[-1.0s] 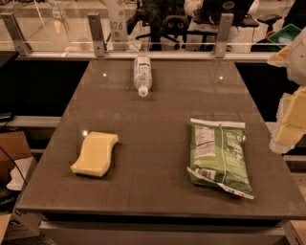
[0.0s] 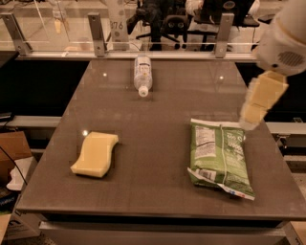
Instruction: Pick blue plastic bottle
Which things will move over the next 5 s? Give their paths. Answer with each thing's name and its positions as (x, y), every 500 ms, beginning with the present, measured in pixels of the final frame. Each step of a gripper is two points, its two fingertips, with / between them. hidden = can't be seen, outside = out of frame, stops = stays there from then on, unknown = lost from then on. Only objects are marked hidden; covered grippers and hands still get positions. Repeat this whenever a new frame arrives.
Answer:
robot gripper: (247, 127)/(253, 53) (218, 109)/(238, 50) (192, 96)/(219, 49) (166, 92)/(200, 54) (144, 90)/(188, 59) (130, 85)/(177, 62) (124, 82)/(175, 63) (123, 81)/(175, 65) (123, 83)/(175, 67) (132, 85)/(165, 73) (137, 84)/(161, 75)

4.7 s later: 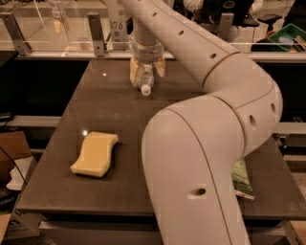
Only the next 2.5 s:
clear plastic bottle: (144, 75) (145, 71) (143, 62) (139, 51) (135, 39) (130, 29)
robot gripper: (134, 85)/(162, 76) (138, 83)/(160, 75) (138, 74)/(158, 66) (135, 63)/(156, 55) (132, 52)/(154, 44) (130, 44)/(151, 33)

